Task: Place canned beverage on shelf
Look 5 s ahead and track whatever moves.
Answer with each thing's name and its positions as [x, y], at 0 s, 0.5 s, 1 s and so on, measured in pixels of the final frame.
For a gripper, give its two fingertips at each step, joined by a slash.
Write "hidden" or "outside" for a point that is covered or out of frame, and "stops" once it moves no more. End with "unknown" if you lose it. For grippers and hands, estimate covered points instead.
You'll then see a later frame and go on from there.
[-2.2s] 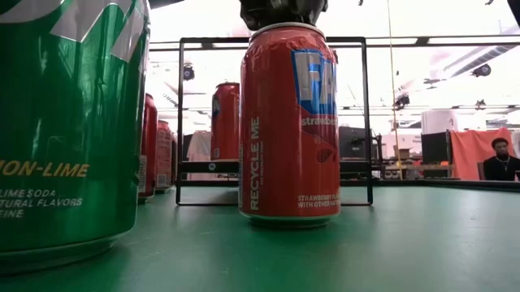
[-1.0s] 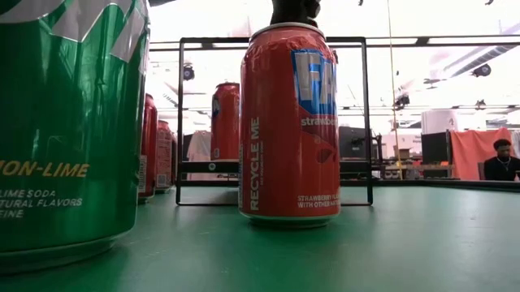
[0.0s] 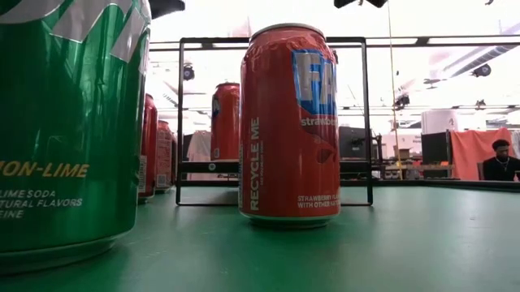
tall slim red can: [135, 148] [135, 148] [135, 148] [135, 148] [135, 148] [137, 115] [141, 65] hidden hidden hidden [249, 0]
left gripper: [184, 6]/[114, 8] [162, 28]/[93, 32] [138, 95]/[87, 95] [136, 118]/[97, 118] [136, 122]/[110, 122] [140, 88]/[112, 88] [145, 36]/[115, 36] outside outside outside outside
right gripper: [336, 6]/[380, 6] [333, 11]/[377, 11] [328, 8]/[372, 9] [328, 8]/[373, 10] [329, 9]/[374, 11] [326, 5]/[368, 8] [321, 0]/[360, 3] outside outside outside outside

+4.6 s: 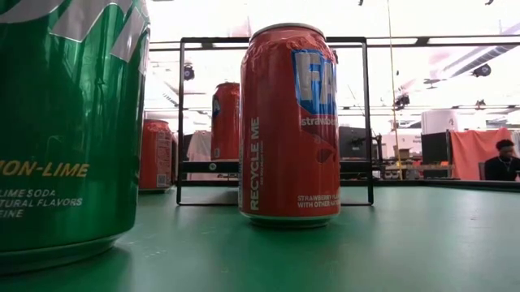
tall slim red can: hidden [249, 0] hidden [246, 0] hidden [269, 8] [250, 28] [331, 99] [338, 101] stops
red Fanta can with blue logo: [230, 122] [230, 122] [230, 122] [230, 122] [230, 122] [230, 122] [229, 122] [171, 154] [138, 174] stops
right gripper: outside outside outside outside outside outside [276, 0]/[321, 1] [309, 0]/[339, 1] [325, 0]/[359, 19] [315, 7]/[359, 23] [309, 16]/[357, 28]

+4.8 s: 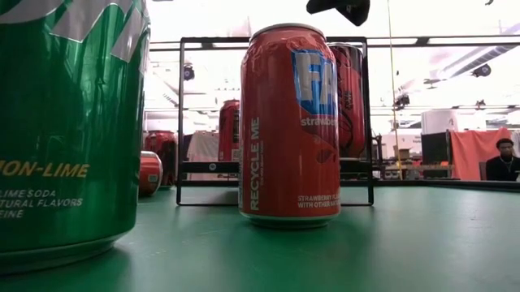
tall slim red can: [338, 101] [338, 101] [338, 101] [338, 101] [338, 101] [337, 101] [336, 102] [329, 109] [323, 114] stops
left gripper: outside outside outside outside outside outside [224, 5]/[219, 0] [223, 8]/[218, 0] [217, 17]/[213, 0] [216, 21]/[211, 0] [215, 23]/[211, 0]
right gripper: [309, 11]/[358, 24] [309, 24]/[354, 34] [309, 36]/[350, 43] [309, 49]/[345, 53] [315, 53]/[350, 54] [320, 57]/[354, 54] [324, 62]/[356, 57] [317, 68]/[346, 66] [313, 71]/[344, 67] [310, 68]/[340, 63] [306, 63]/[335, 59]

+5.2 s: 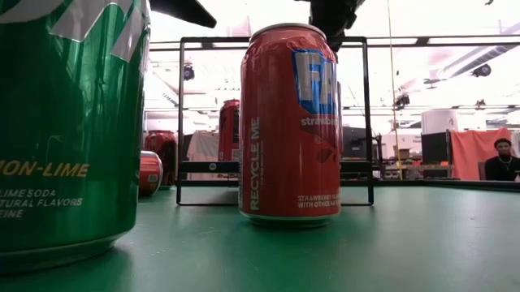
tall slim red can: [319, 117] [319, 117] [318, 117] [319, 117] [326, 108] [320, 30] hidden hidden hidden hidden hidden
right gripper: [305, 61]/[333, 57] [302, 68]/[332, 62] [301, 79]/[331, 72] [303, 93]/[329, 90] [310, 99]/[332, 97] [317, 19]/[343, 28] outside outside outside outside outside

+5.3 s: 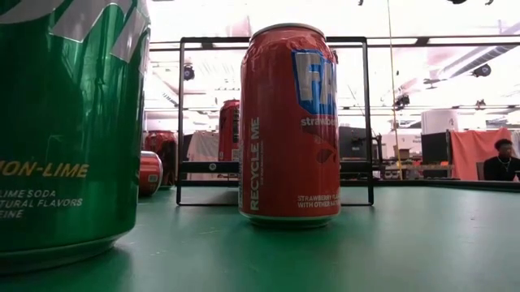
tall slim red can: hidden hidden hidden hidden [240, 0] [230, 27] [268, 54] hidden hidden hidden hidden
left gripper: outside outside outside outside outside [225, 11]/[206, 6] [265, 28]/[247, 23] [279, 60]/[255, 56] [288, 81]/[262, 78] [292, 91]/[265, 88] [292, 97]/[266, 94]
right gripper: outside outside outside outside outside outside [317, 0]/[333, 0] [320, 3]/[333, 0] [322, 5]/[333, 0] [322, 9]/[333, 1] [323, 11]/[330, 1]

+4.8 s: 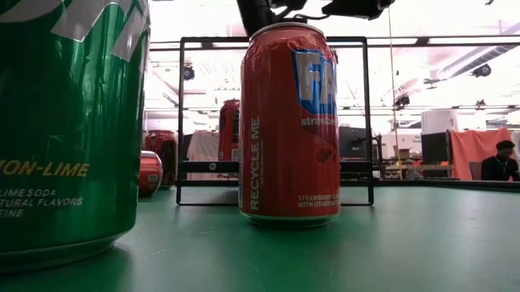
left gripper: [292, 96]/[266, 92] [292, 98]/[266, 95] [293, 101]/[266, 98] [293, 102]/[266, 99] [294, 103]/[266, 100] [294, 103]/[266, 100] [294, 103]/[266, 100] [294, 103]/[266, 100] [294, 103]/[266, 100] [301, 102]/[260, 98] [294, 69]/[253, 67]
right gripper: [323, 11]/[333, 2] [323, 11]/[326, 1] [323, 12]/[320, 0] [323, 13]/[320, 0] [323, 13]/[320, 0] [323, 13]/[320, 0] [323, 13]/[320, 0] [323, 13]/[320, 0] [323, 13]/[320, 0] [323, 13]/[320, 0] [323, 21]/[315, 0]

